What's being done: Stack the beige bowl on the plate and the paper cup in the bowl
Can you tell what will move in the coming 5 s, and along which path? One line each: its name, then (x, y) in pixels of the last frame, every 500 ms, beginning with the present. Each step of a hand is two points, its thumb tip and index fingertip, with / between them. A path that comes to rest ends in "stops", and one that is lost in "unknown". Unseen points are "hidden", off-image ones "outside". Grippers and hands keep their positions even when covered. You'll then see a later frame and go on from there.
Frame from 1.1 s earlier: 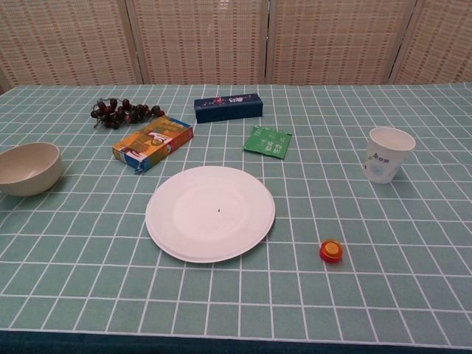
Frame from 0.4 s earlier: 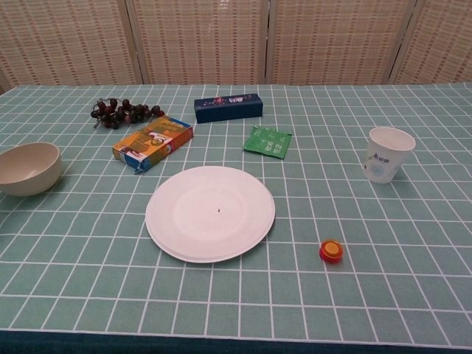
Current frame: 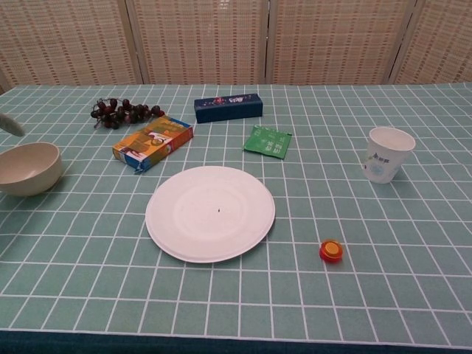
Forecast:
beige bowl: (27, 169) (27, 169) (27, 169) (28, 167) (44, 159) (136, 152) (203, 173) (210, 184) (209, 193) stops
left robot hand: (0, 188)/(23, 134) (9, 194)/(32, 163) (18, 196)/(30, 175) (23, 188)/(21, 176) (34, 183)/(32, 171) (116, 177)/(117, 165) (182, 198)/(184, 187) (190, 206)/(197, 194) (173, 210)/(198, 180) (146, 209)/(187, 153) outside

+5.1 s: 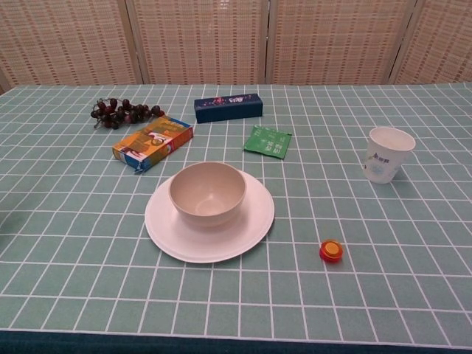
white paper cup: (387, 154) (387, 154) (387, 154) (386, 154) (362, 140) (291, 143) (213, 153) (207, 182) stops
right robot hand: outside outside (411, 165)/(368, 105) (383, 164)/(354, 132) (358, 147)/(331, 126) (288, 151)/(258, 131) (211, 162)/(179, 141) (209, 192)/(166, 160) (242, 148)/(184, 91) (402, 100)/(373, 33) outside

